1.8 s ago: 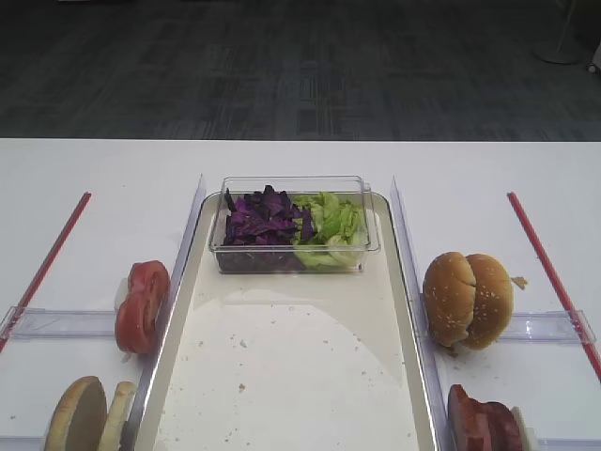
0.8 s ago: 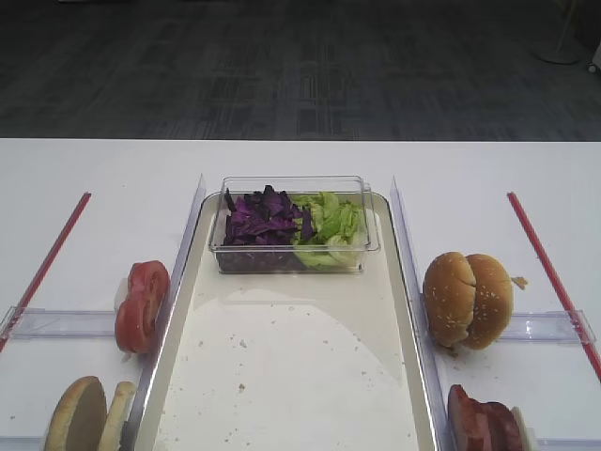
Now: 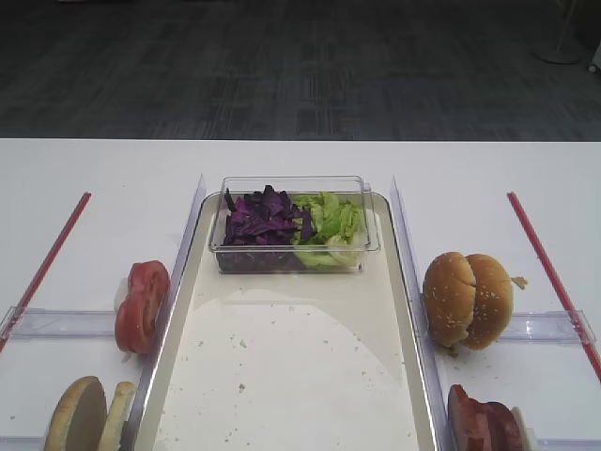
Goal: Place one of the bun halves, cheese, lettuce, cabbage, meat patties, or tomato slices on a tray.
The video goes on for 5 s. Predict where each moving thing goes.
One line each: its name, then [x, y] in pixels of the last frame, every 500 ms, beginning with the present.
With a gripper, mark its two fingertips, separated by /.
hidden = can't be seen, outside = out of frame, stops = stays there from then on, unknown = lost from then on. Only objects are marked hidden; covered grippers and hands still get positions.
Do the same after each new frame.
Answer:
robot's left gripper: outside outside outside outside outside outside outside [11, 416]/[89, 423] [77, 394]/[154, 398] [75, 394]/[153, 387] [84, 397]/[157, 389]

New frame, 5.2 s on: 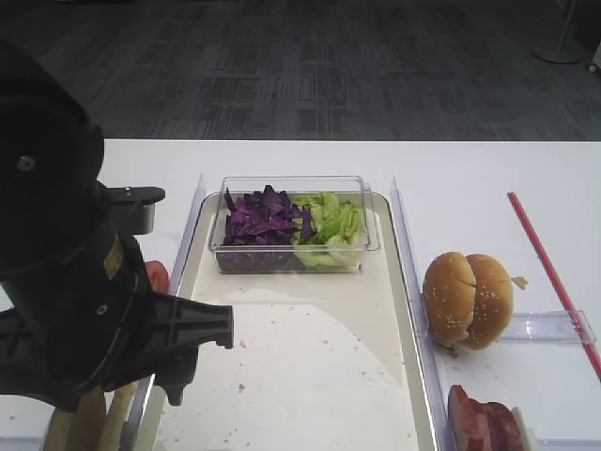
pale bun half: [114, 423] [114, 423] [114, 423] [114, 422] [110, 407] [107, 393] [103, 378] [131, 301] [147, 274] [204, 257] [283, 228]
robot's left gripper: [92, 400]/[164, 392] [112, 409]/[179, 402] [111, 446]/[171, 438] [105, 434]/[150, 429] [103, 437]/[112, 436] [100, 435]/[105, 435] [100, 363]/[106, 363] [139, 259]/[144, 258] [139, 263]/[144, 263] [187, 266]/[192, 266] [285, 223]/[289, 222]

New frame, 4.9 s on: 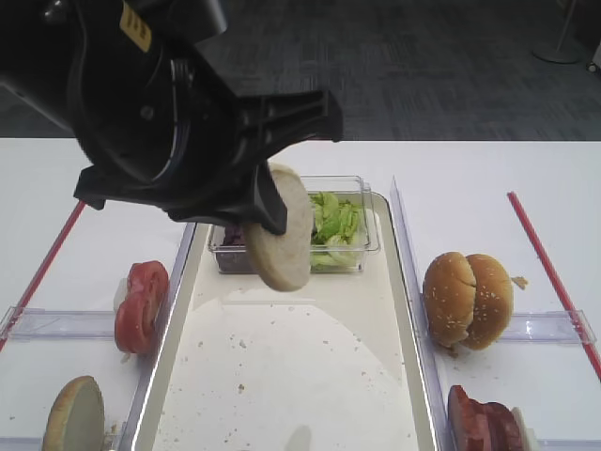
pale bun half: [279, 227] [302, 229] [319, 242] [311, 259] [298, 279] [301, 309] [298, 327] [289, 329] [289, 332] [297, 344] [312, 355]
robot's left gripper: [275, 228]/[279, 227] [300, 214]/[304, 213] [323, 257]/[327, 256] [304, 264]/[307, 263] [298, 284]/[301, 283] [305, 311]/[308, 310] [301, 333]/[303, 332] [289, 329]/[292, 328] [284, 333]/[295, 328] [270, 346]/[289, 338] [261, 340]/[280, 331]

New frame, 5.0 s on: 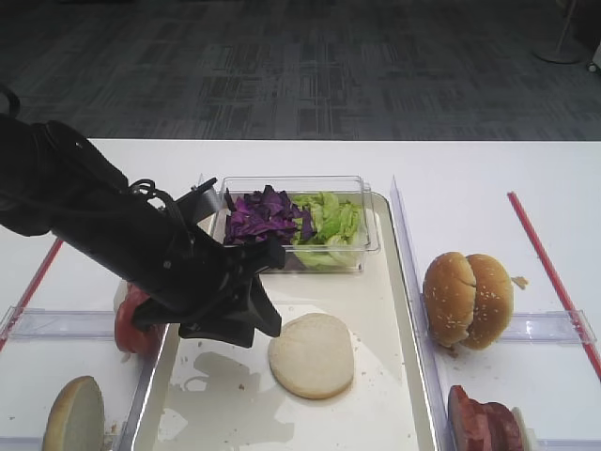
robot's left gripper: [261, 341]/[281, 332] [261, 319]/[281, 310] [263, 271]/[284, 259] [272, 192]/[295, 177] [274, 119]/[299, 100] [196, 165]/[223, 156] [87, 187]/[141, 184] [40, 176]/[106, 181] [2, 167]/[68, 169] outside outside

